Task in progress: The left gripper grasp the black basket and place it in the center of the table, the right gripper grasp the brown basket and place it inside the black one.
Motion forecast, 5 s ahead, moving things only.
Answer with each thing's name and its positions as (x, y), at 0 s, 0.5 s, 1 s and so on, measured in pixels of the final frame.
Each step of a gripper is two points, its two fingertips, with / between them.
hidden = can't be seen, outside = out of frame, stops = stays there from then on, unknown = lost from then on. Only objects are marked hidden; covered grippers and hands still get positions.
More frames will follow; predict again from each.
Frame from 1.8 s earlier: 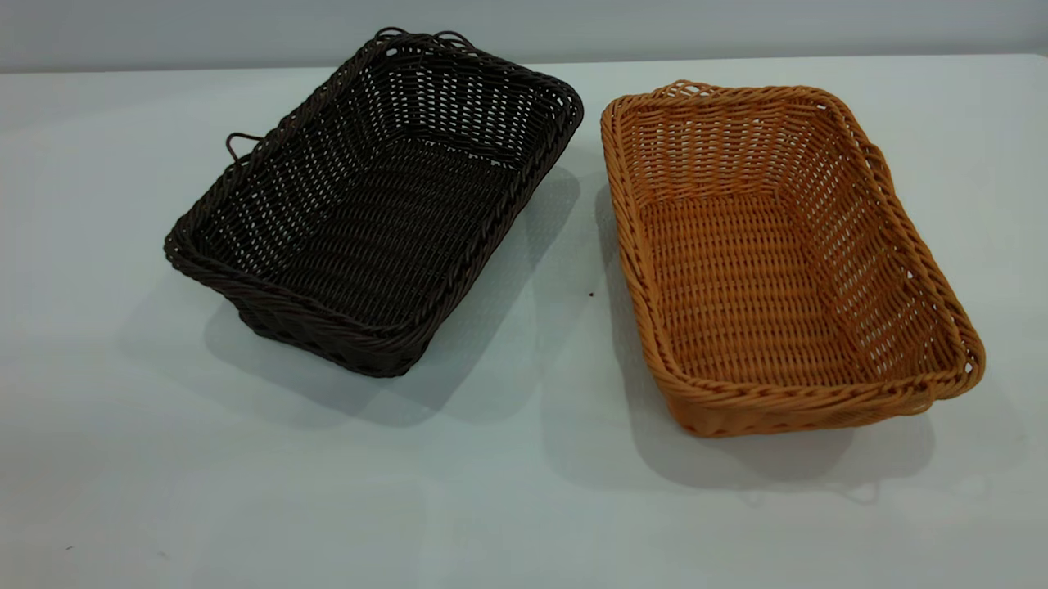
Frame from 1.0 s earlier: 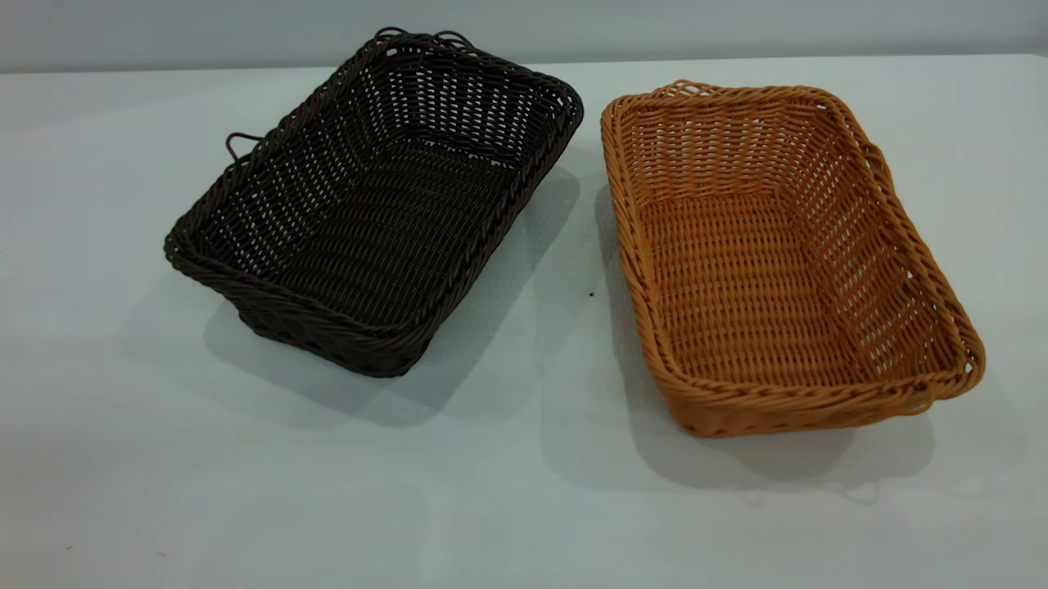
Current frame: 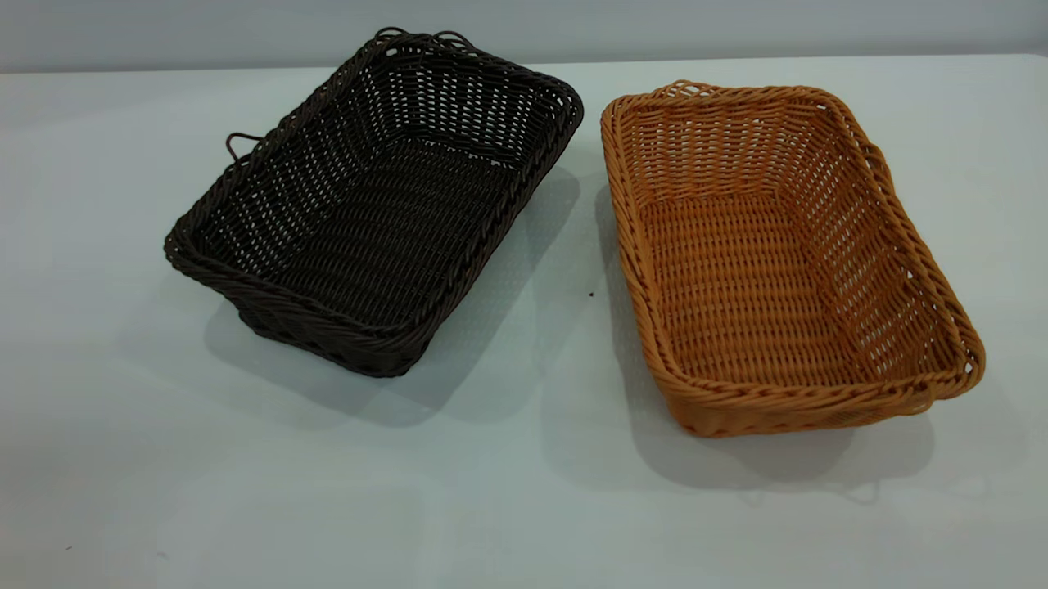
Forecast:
black wicker basket: (380, 205) (380, 205) (380, 205) (380, 205) (380, 205) (380, 205) (380, 205) (379, 203) (370, 201) (386, 227) (429, 267)
brown wicker basket: (780, 259) (780, 259) (780, 259) (780, 259) (780, 259) (779, 258) (778, 256) (774, 250) (744, 181) (735, 52) (746, 3)
robot's left gripper: outside outside outside outside outside outside/(7, 12) (178, 104)/(238, 112) (265, 204)/(306, 213) (271, 204)/(278, 206) (312, 193)/(315, 198) (440, 191)/(438, 198)
robot's right gripper: outside outside (990, 200)/outside (724, 309)/(793, 416) (684, 369)/(727, 463) (727, 373)/(761, 447) (713, 387)/(744, 453) (728, 397)/(752, 443) (775, 382)/(780, 392) (807, 143)/(812, 152) outside

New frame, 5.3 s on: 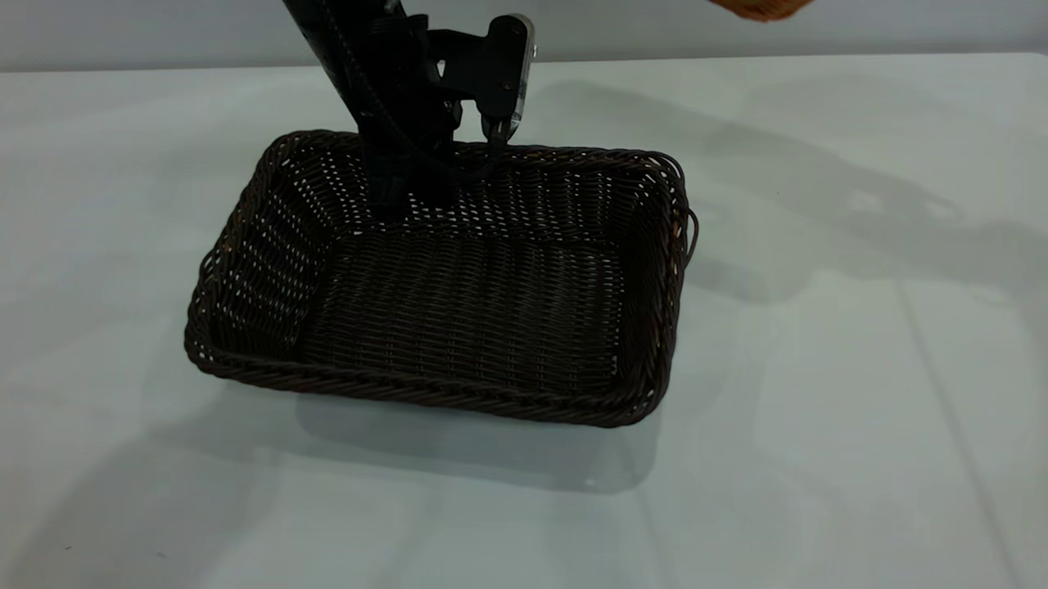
black wicker basket: (442, 280) (446, 283) (449, 286) (449, 286) (449, 286) (445, 287) (449, 285) (463, 281) stops
brown wicker basket: (758, 3) (829, 3) (806, 16) (532, 119) (402, 206) (405, 207) (429, 237) (459, 241) (461, 238) stops
robot's left gripper: (449, 196)/(447, 205) (455, 160)/(456, 205) outside outside outside outside outside outside outside outside outside
robot's right gripper: outside outside outside (684, 137)/(695, 142) (605, 281)/(616, 288) (619, 318)/(630, 324) (621, 295)/(654, 305) (623, 251)/(696, 258) (637, 119)/(711, 123) outside outside

